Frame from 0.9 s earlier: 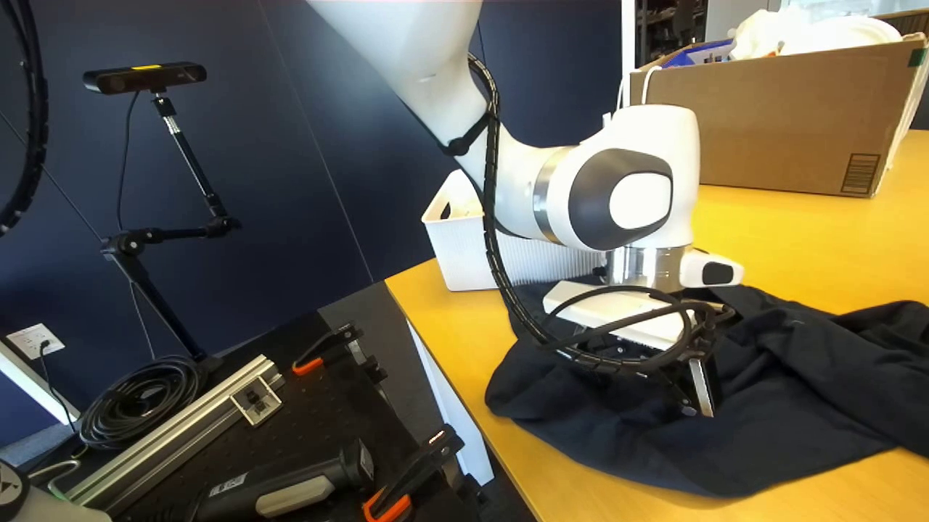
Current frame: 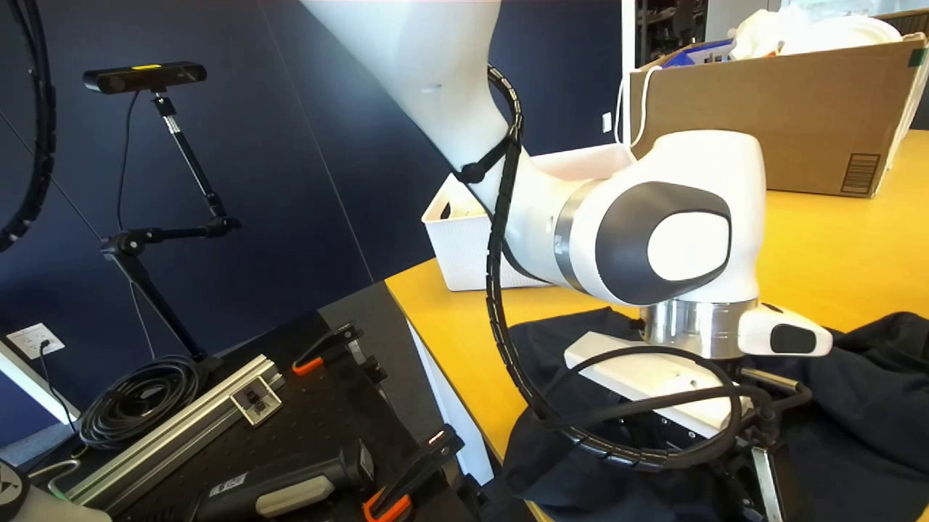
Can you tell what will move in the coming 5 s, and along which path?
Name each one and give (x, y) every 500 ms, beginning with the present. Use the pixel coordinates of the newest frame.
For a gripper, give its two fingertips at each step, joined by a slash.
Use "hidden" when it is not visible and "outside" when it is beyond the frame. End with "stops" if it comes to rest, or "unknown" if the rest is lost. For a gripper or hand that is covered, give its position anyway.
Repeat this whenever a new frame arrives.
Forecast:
dark navy shirt: (726, 426) (726, 425) (726, 422) (726, 418) (726, 418) (726, 418) (726, 418) (727, 416) (731, 411) (741, 399) (754, 388)
gripper: outside/(645, 479) (786, 481)/(680, 428) (824, 389)/(721, 344) (778, 308)/(710, 265) (702, 309)/(662, 265) (702, 333)/(667, 285) (696, 326)/(679, 303) (708, 315)/(708, 314) (767, 283)/(766, 282) (815, 228)/(814, 227) (879, 186)/(878, 185)

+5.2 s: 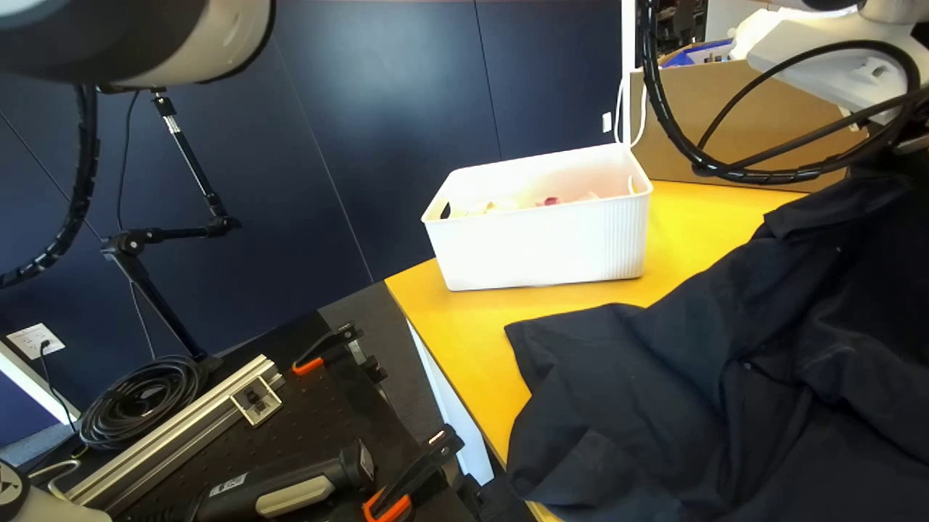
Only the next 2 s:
dark navy shirt: (759, 384) (755, 392) (751, 400) stops
gripper: (893, 169)/(891, 168) (865, 152)/(863, 151) (926, 154)/(881, 144) outside/(851, 140) outside/(829, 123)

